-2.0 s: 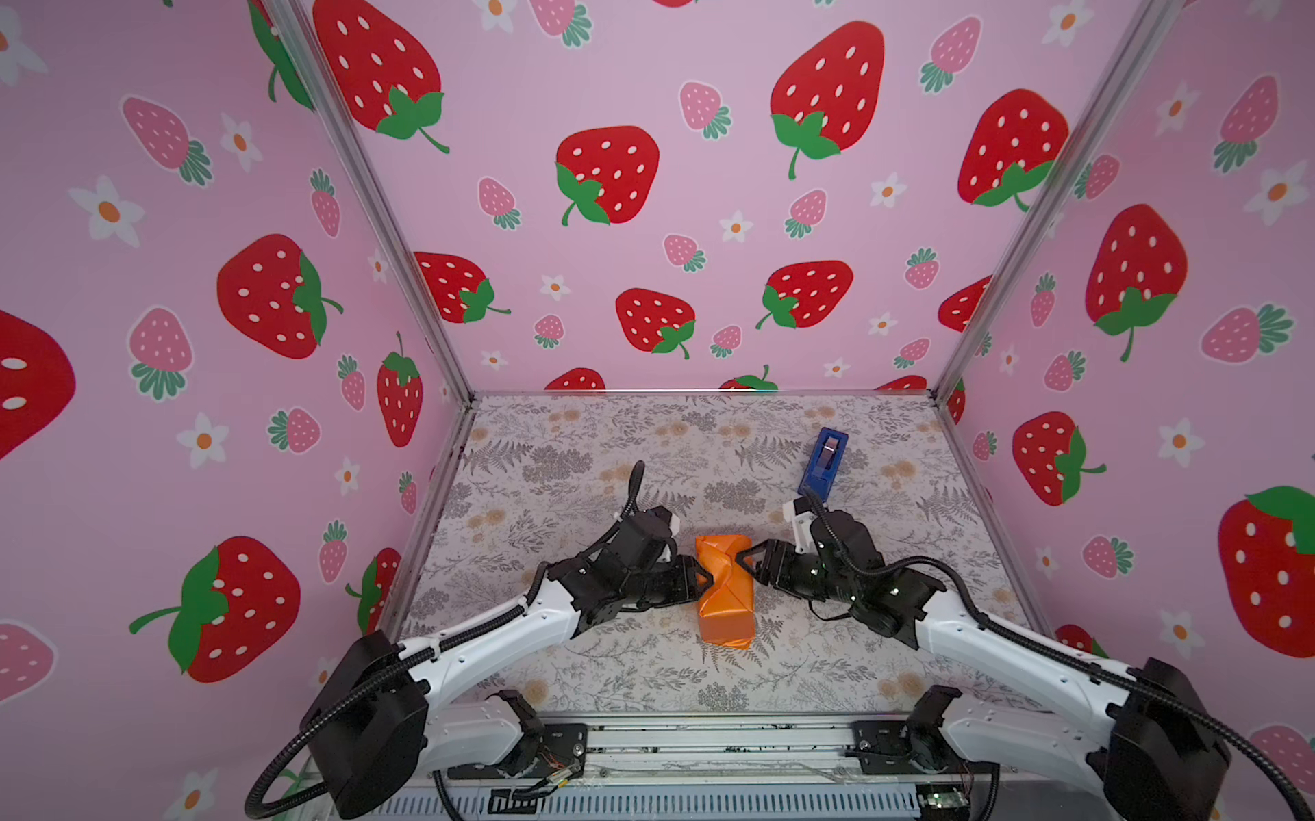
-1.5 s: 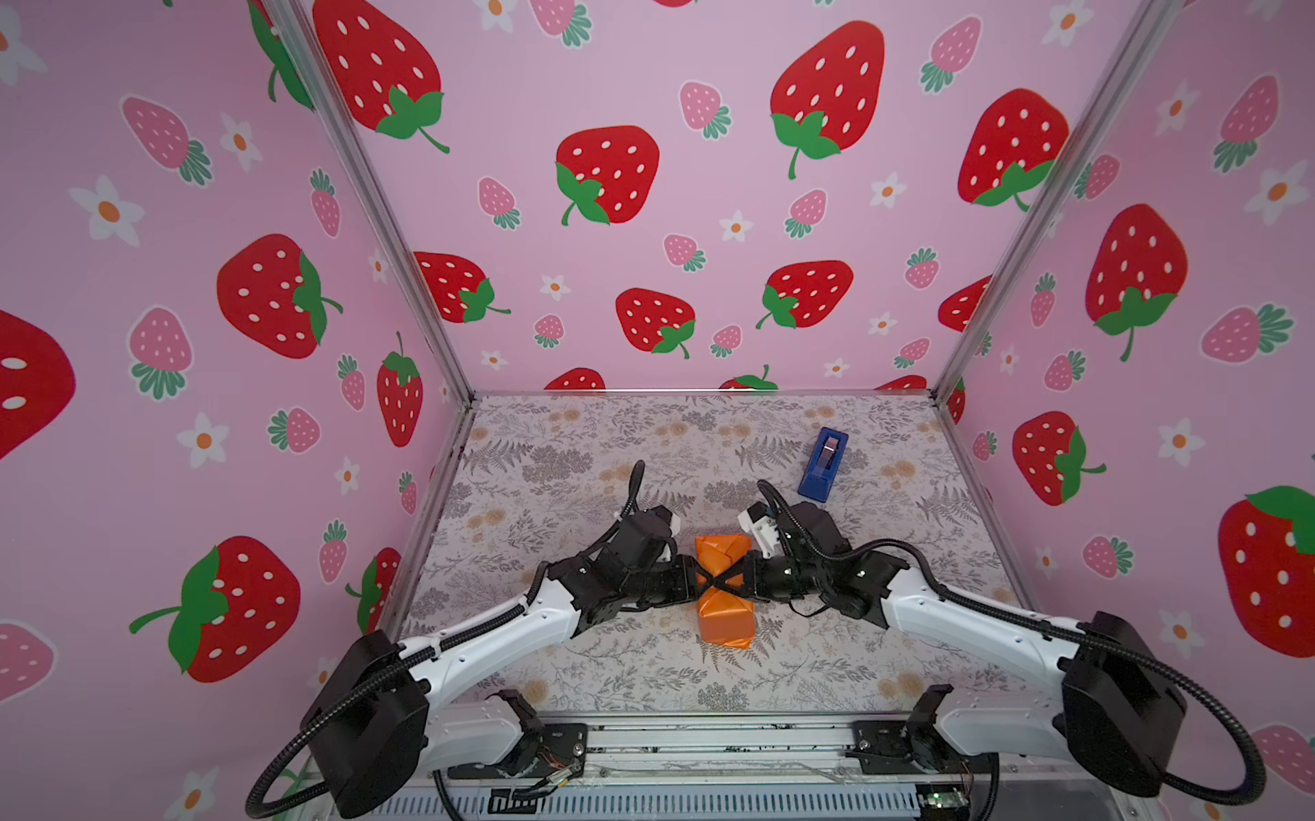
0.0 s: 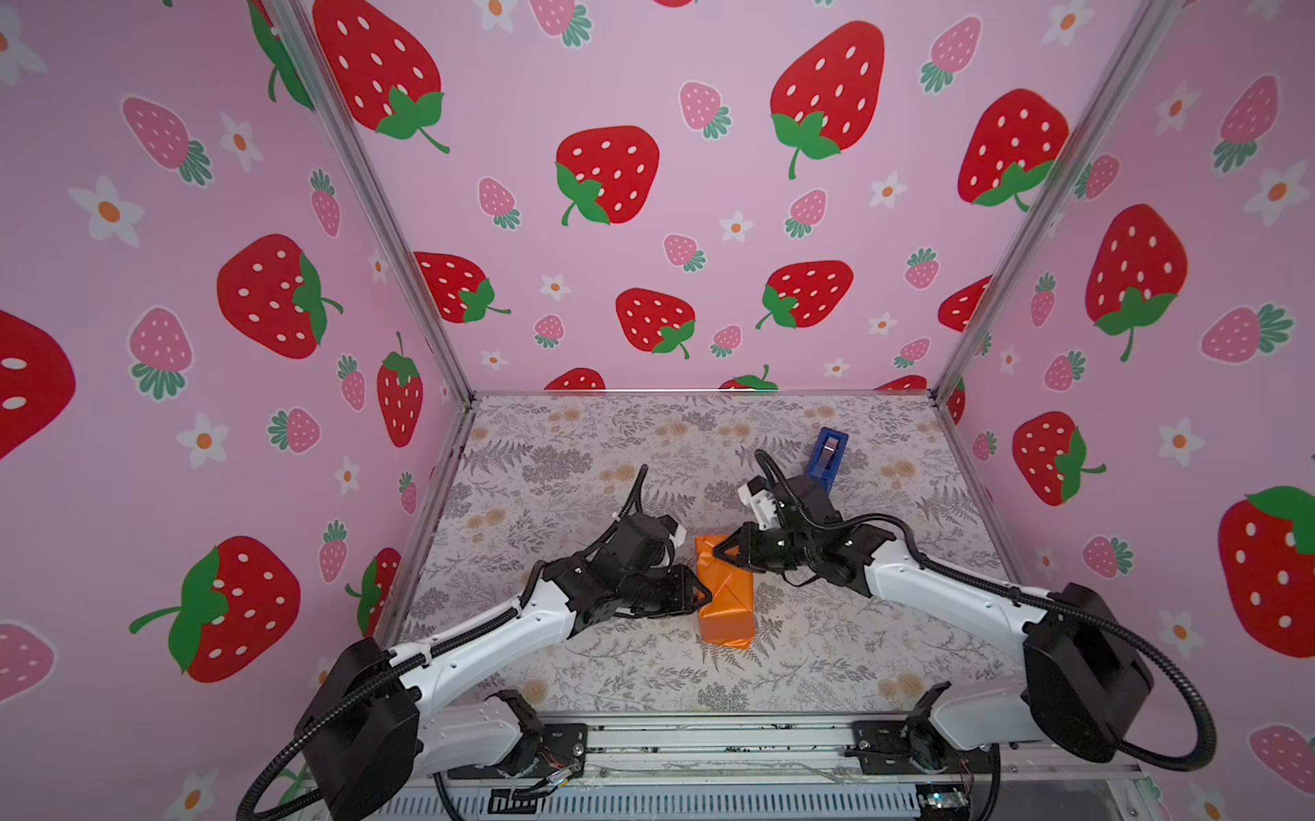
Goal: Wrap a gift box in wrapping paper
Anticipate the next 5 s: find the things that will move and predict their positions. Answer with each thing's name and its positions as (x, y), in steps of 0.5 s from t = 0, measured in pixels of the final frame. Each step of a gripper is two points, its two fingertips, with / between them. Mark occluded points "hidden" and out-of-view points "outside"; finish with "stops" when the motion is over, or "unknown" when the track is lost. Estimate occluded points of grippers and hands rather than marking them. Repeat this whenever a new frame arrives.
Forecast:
robot's left gripper: (697, 599)/(709, 597) (703, 593)/(716, 591) (707, 591)/(720, 590) (686, 560)/(702, 556) (699, 540)/(713, 537) (708, 536)/(711, 535) (702, 566)/(718, 565) (706, 571)/(720, 570) (705, 571)/(718, 570) (674, 565)/(688, 564) (680, 568)/(693, 566)
robot's right gripper: (715, 551)/(717, 552) (725, 546)/(726, 546) (724, 551)/(727, 553) (729, 558)/(731, 559) (729, 558)/(731, 559) (729, 558)/(731, 559) (729, 558)/(731, 559) (748, 540)/(770, 550) (732, 575)/(750, 588) (708, 567)/(724, 580) (804, 505)/(819, 520)

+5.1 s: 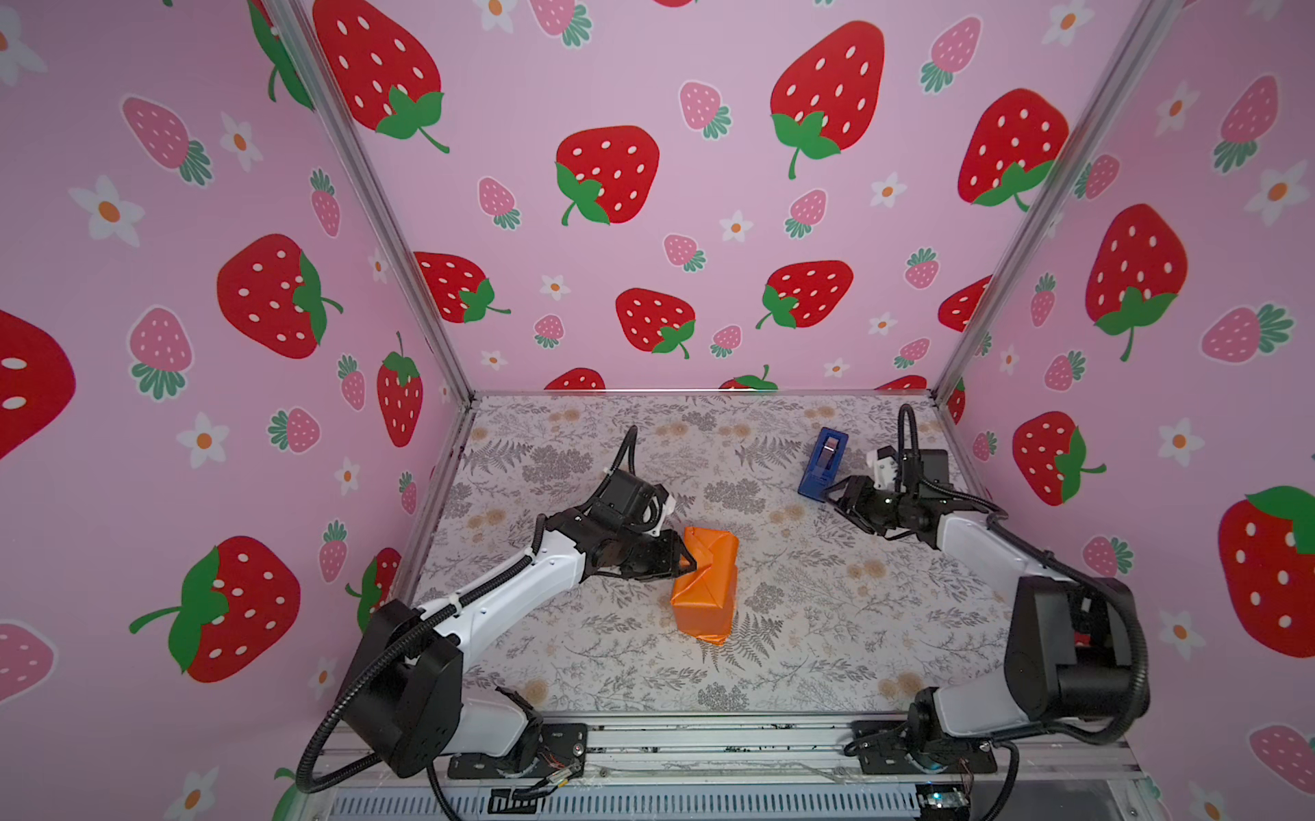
orange wrapped gift box: (705, 583) (705, 583) (705, 583) (705, 583) (705, 583) (705, 583) (708, 582) (722, 576) (738, 573) stops
robot's left gripper: (680, 568)/(694, 566) (680, 568)/(694, 566) (680, 568)/(693, 566) (680, 568)/(693, 566) (680, 568)/(693, 566) (679, 568)/(692, 566) (683, 567)/(696, 566) (701, 553)/(713, 556) (721, 544)/(731, 551) stops
robot's right gripper: (820, 494)/(833, 508) (830, 466)/(836, 475) (815, 465)/(818, 470) (815, 462)/(815, 462) (808, 484)/(808, 484) (818, 508)/(818, 508) (796, 505)/(796, 505) (783, 551)/(783, 551) (779, 569)/(779, 569) (756, 572)/(756, 572) (747, 566)/(747, 566)

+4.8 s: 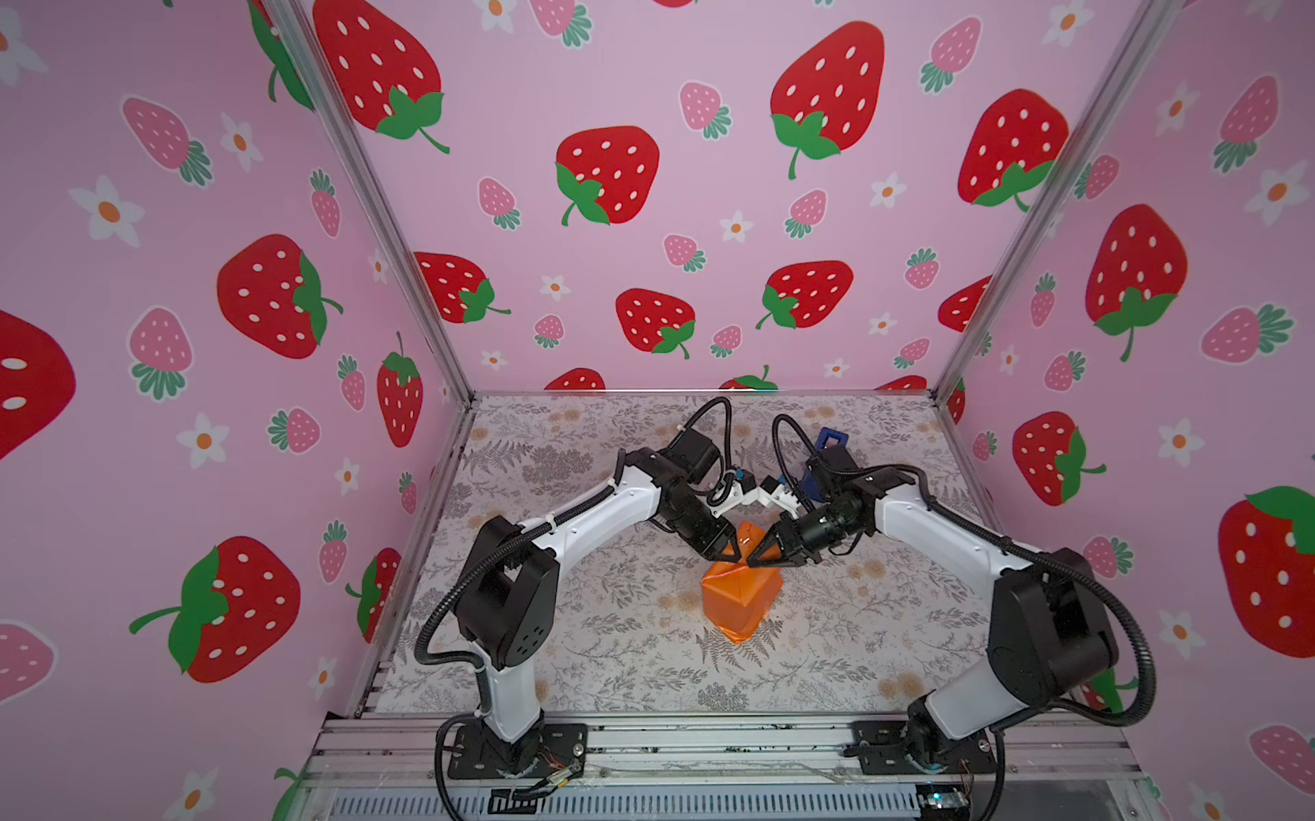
orange wrapped gift box: (742, 581) (742, 581) (742, 581) (742, 581) (742, 581) (742, 581) (742, 581) (740, 579) (738, 577) (701, 556) (690, 554)
robot's left gripper: (728, 550)/(737, 559) (728, 550)/(737, 559) (713, 526)/(723, 533) (755, 540)/(755, 540) (751, 549)/(751, 549) (749, 549)/(749, 549) (749, 549)/(749, 549) (750, 551)/(750, 551) (739, 543)/(739, 543) (635, 533)/(651, 530) (639, 544)/(659, 539)
robot's right gripper: (749, 564)/(749, 564) (747, 567)/(747, 567) (750, 571)/(750, 571) (750, 571)/(750, 571) (751, 571)/(751, 571) (756, 566)/(760, 569) (759, 563)/(759, 563) (751, 571)/(751, 571) (769, 590)/(769, 590) (761, 587)/(774, 596) (713, 558)/(735, 576)

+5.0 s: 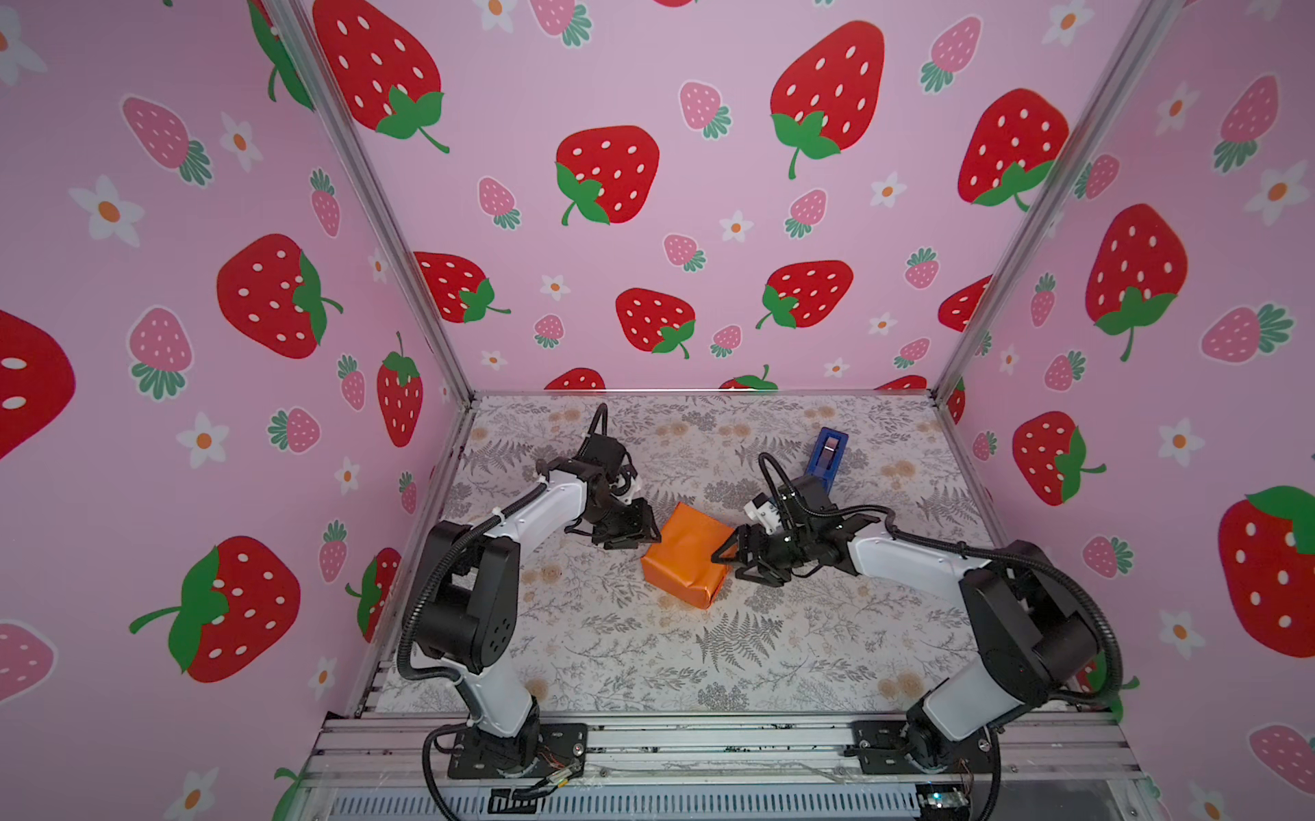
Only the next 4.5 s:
robot's left gripper: (639, 544)/(659, 539) (639, 549)/(657, 545) (645, 521)/(665, 516) (649, 516)/(665, 513) (641, 539)/(661, 534) (649, 570)/(665, 566) (639, 550)/(658, 544) (547, 512)/(594, 501) (530, 516)/(577, 515) (525, 508)/(572, 505)
robot's right gripper: (713, 558)/(735, 576) (721, 559)/(736, 568) (725, 524)/(740, 535) (727, 514)/(732, 517) (722, 542)/(737, 551) (730, 568)/(735, 570) (725, 528)/(736, 534) (845, 477)/(886, 495) (870, 512)/(920, 520) (867, 499)/(917, 504)

